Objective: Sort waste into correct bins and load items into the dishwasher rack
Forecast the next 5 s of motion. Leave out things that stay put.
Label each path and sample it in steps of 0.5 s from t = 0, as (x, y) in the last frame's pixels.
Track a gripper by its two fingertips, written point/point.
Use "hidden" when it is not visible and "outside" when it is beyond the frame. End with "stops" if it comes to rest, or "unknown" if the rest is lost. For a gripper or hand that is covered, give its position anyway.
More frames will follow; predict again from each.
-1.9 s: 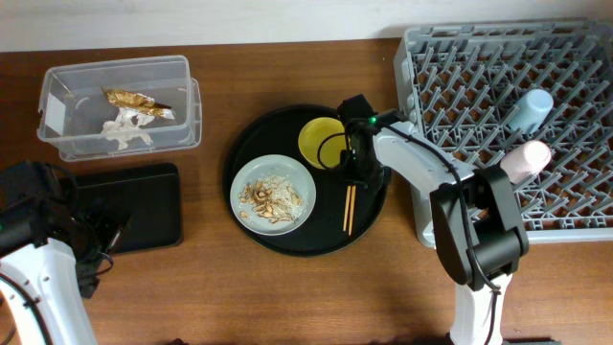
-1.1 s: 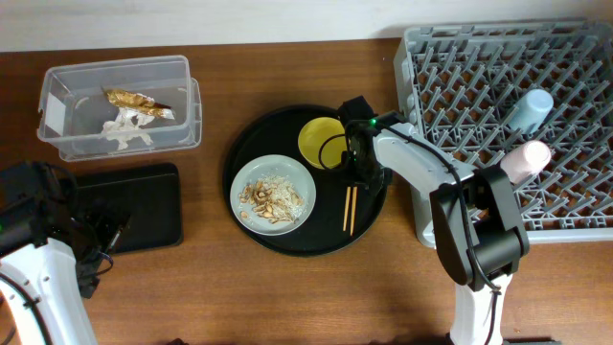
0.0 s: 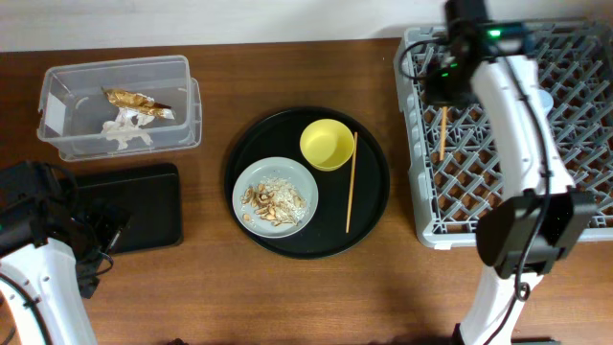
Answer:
wooden chopstick: (445, 108) (431, 116) (425, 128) (426, 128) hidden (426, 128) stops
wooden chopstick: (351, 182) (351, 182) (351, 182) (351, 182) (351, 182) (351, 182) (351, 182) (353, 178) (361, 163) (397, 137) (430, 115)
robot's right gripper: (445, 98)/(445, 98) (434, 100)/(438, 100) (425, 122)/(438, 122) (428, 135)/(452, 137) (364, 166)/(403, 168) (356, 195)/(377, 197) (347, 193)/(366, 195) (349, 193)/(362, 195) (365, 165)/(365, 165) (443, 107)/(444, 107) (432, 129)/(435, 129)

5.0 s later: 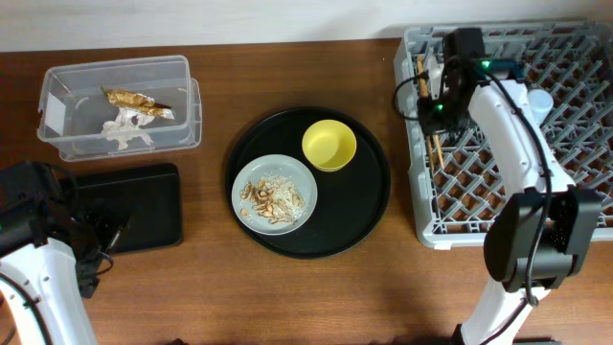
wooden chopstick: (430, 113) (429, 132) hidden (428, 133) stops
yellow bowl: (329, 146) (329, 146) (329, 146) (329, 146) (406, 120) (483, 94) (506, 88) (449, 92) (454, 90) (467, 106) (471, 116)
robot's right gripper: (432, 127)/(435, 127) (427, 139)/(448, 138) (310, 116)/(346, 110) (296, 154)/(305, 153) (325, 102)/(325, 102) (483, 54)/(483, 55) (520, 67)/(520, 67) (449, 81)/(449, 81) (459, 79)/(459, 80) (493, 97)/(499, 109) (515, 89)/(526, 97)

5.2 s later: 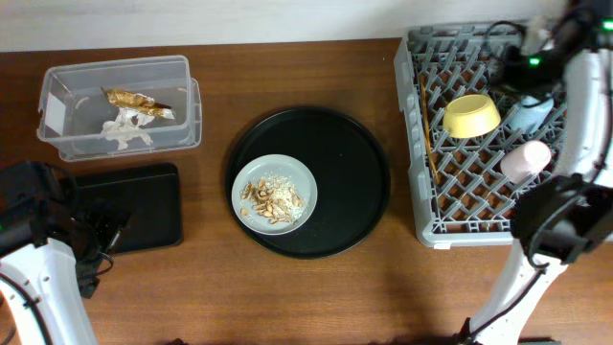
wooden chopstick: (426, 128) (433, 142) (440, 155) (443, 160) stops
wooden chopstick: (428, 133) (436, 146) (443, 160) (446, 165) stops
yellow bowl: (471, 116) (477, 126) (482, 136) (485, 140) (485, 140) (486, 140) (488, 140) (490, 139) (491, 144) stops
pink cup: (525, 161) (534, 163) (544, 165) stops
robot's right gripper: (482, 87)/(482, 87) (478, 105)/(478, 105) (511, 118)/(511, 118) (491, 118)/(492, 118) (505, 124)/(505, 124) (488, 127)/(488, 127) (517, 131)/(517, 131) (510, 103)/(511, 103) (491, 134)/(491, 134) (497, 136)/(497, 137) (431, 142)/(452, 142)

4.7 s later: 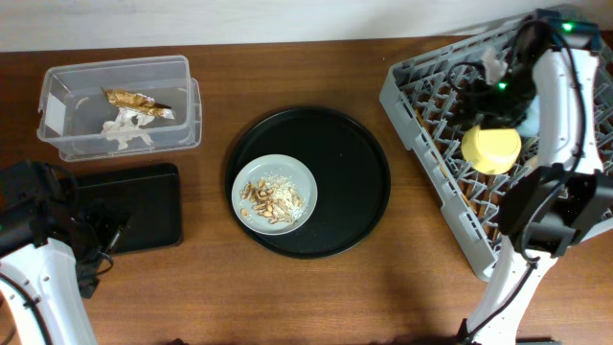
wooden chopstick: (443, 160) (443, 160) (443, 160) (439, 147) (415, 138) stops
wooden chopstick: (446, 165) (446, 165) (446, 165) (440, 151) (416, 142) stops
yellow bowl: (491, 148) (490, 147) (489, 147) (485, 140) (464, 137) stops
grey dishwasher rack: (517, 140) (517, 140) (517, 140) (518, 141) (506, 144) stops
light blue cup: (535, 115) (535, 115) (535, 115) (538, 117) (521, 122) (516, 123) (516, 123) (516, 123) hidden hidden hidden
pink cup: (548, 166) (548, 166) (548, 166) (539, 169) hidden hidden hidden (511, 173) stops
robot's left gripper: (100, 277)/(127, 226) (100, 276)/(127, 226) (100, 276)/(127, 226) (100, 276)/(127, 226) (100, 276)/(127, 226) (100, 276)/(127, 226) (100, 276)/(127, 226) (100, 276)/(127, 225) (146, 285)/(173, 235) (238, 231)/(281, 222) (272, 207)/(312, 207)
robot's right gripper: (449, 123)/(475, 127) (423, 147)/(444, 145) (421, 154)/(430, 152) (423, 123)/(424, 123) (397, 115)/(401, 116) (393, 124)/(405, 124) (417, 73)/(466, 77) (473, 81)/(529, 96) (504, 137)/(566, 155) stops

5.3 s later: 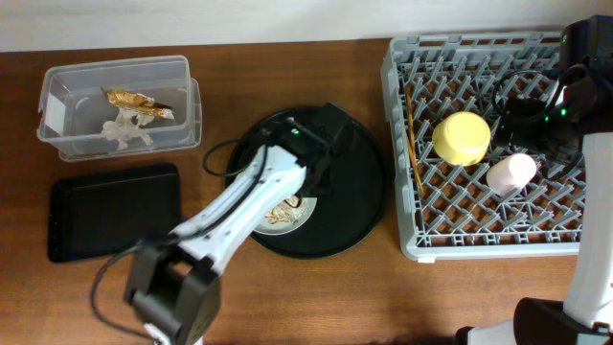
pale grey plate: (274, 195) (274, 195) (274, 195) (274, 196) (271, 199) (244, 193) (201, 191) (165, 182) (151, 186) (143, 190) (136, 187)
rice and peanut shell scraps: (272, 199) (272, 199) (272, 199) (272, 200) (268, 204) (242, 199) (199, 198) (169, 188) (142, 196) (129, 204) (127, 208)
robot's left gripper: (281, 187)/(318, 187) (303, 188)/(329, 187) (303, 196)/(317, 196) (307, 197)/(317, 197) (310, 198)/(310, 198) (301, 189)/(301, 189) (247, 179)/(247, 179) (203, 156)/(203, 156) (175, 148)/(175, 148) (144, 146)/(144, 146) (107, 143)/(107, 143)

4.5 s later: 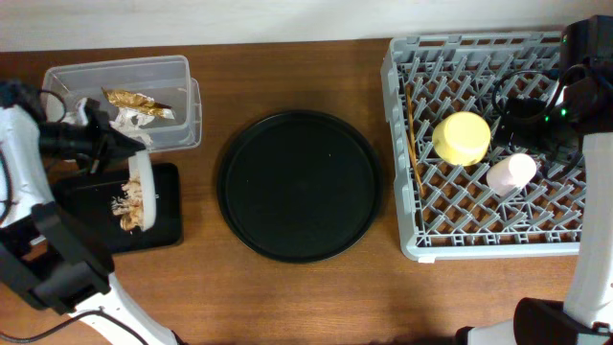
pale grey plate: (143, 190) (136, 187) (136, 183) (173, 177) (271, 169) (291, 178) (304, 183) stops
robot's left gripper: (144, 146)/(144, 146) (107, 143)/(107, 143) (111, 147)/(111, 147) (192, 145)/(192, 145) (319, 155)/(319, 155) (334, 172)/(344, 173) (309, 171)/(335, 171) (132, 158)/(181, 127) (115, 167)/(163, 133) stops
robot's right gripper: (505, 137)/(568, 156) (505, 137)/(568, 156) (505, 137)/(568, 156) (505, 137)/(568, 156) (505, 137)/(568, 156) (505, 137)/(568, 156) (505, 137)/(568, 156) (505, 137)/(568, 156) (483, 123)/(538, 148) (377, 128)/(425, 140) (327, 137)/(376, 138)

